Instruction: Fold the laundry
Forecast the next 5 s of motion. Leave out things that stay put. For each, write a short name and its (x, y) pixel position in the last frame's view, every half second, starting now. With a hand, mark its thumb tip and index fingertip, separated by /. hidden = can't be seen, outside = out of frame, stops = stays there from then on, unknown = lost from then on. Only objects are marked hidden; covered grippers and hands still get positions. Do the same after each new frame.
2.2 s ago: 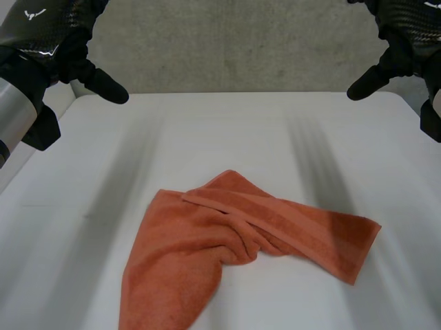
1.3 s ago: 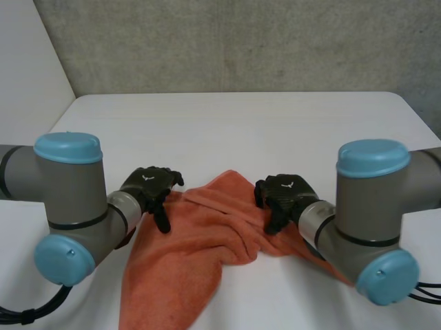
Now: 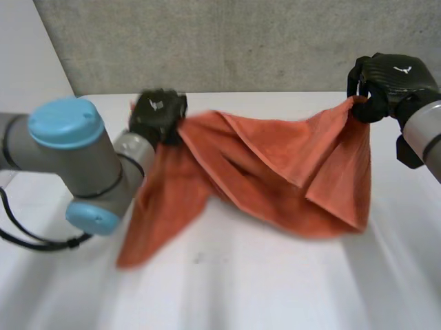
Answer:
orange towel: (254, 175) (231, 122) (234, 204) (235, 204) (234, 201) (231, 162) (262, 153) (286, 146) (297, 125) (279, 134) (260, 167)
left robot hand: (177, 139)/(183, 121) (163, 151)/(170, 129) (178, 238)/(200, 169) (149, 214)/(162, 178) (128, 190)/(137, 170) (112, 114)/(119, 97) (116, 117)/(122, 84) (150, 140)/(155, 109) (199, 147)/(202, 135) (165, 138)/(166, 129) (143, 142)/(146, 131)
right robot hand: (356, 111)/(352, 96) (340, 100)/(333, 82) (334, 172)/(327, 158) (333, 178)/(325, 163) (360, 175)/(350, 159) (378, 110)/(370, 93) (366, 93)/(358, 77) outside outside (381, 47)/(370, 29) (362, 108)/(351, 93)

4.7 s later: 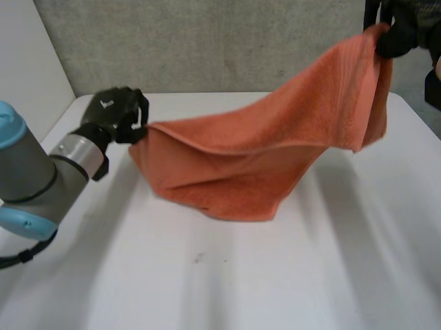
orange towel: (269, 141) (255, 184) (250, 186) (245, 188) (241, 190) stops
left robot hand: (143, 133)/(144, 124) (143, 147)/(148, 136) (150, 171)/(159, 145) (156, 195)/(170, 155) (151, 211)/(167, 161) (108, 201)/(123, 158) (107, 212)/(125, 174) (110, 212)/(125, 176) (112, 211)/(127, 177) (114, 209)/(128, 177) (116, 207)/(129, 178)
right robot hand: (381, 47)/(370, 29) (349, 149)/(338, 136) (358, 161)/(346, 135) (366, 173)/(354, 134) (369, 192)/(352, 139) (349, 232)/(318, 169) (342, 256)/(315, 195) (342, 256)/(315, 196) (341, 258)/(314, 197) stops

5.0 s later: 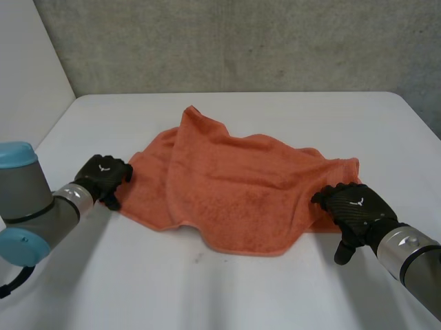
orange towel: (239, 190) (239, 190) (239, 190) (238, 190) (238, 188) (238, 186) (241, 188) (240, 190) (240, 177) (237, 171) (232, 160)
left robot hand: (116, 207)/(129, 178) (116, 202)/(126, 180) (112, 199)/(121, 183) (111, 208)/(122, 190) (101, 197)/(110, 177) (86, 178)/(91, 163) (81, 182)/(85, 168) (83, 185)/(87, 171) (70, 172)/(73, 159) (43, 133)/(45, 121) (43, 98)/(45, 85)
right robot hand: (340, 260)/(313, 200) (340, 261)/(313, 200) (340, 261)/(313, 200) (340, 261)/(312, 200) (341, 260)/(314, 200) (356, 253)/(333, 199) (372, 253)/(350, 206) (366, 257)/(345, 218) (395, 207)/(386, 186) (440, 150)/(435, 134) outside

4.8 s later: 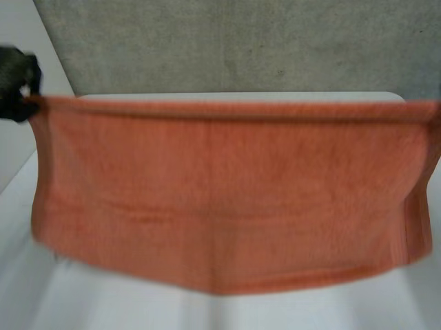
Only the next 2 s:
orange towel: (231, 192) (234, 112) (236, 122) (240, 191) (242, 178)
left robot hand: (34, 109)/(36, 96) (57, 82)/(59, 67) (95, 131)/(98, 115) (75, 220)/(85, 202) (106, 164)/(114, 149)
right robot hand: outside outside (379, 142)/(373, 126) (404, 227)/(374, 201) (378, 177)/(364, 157)

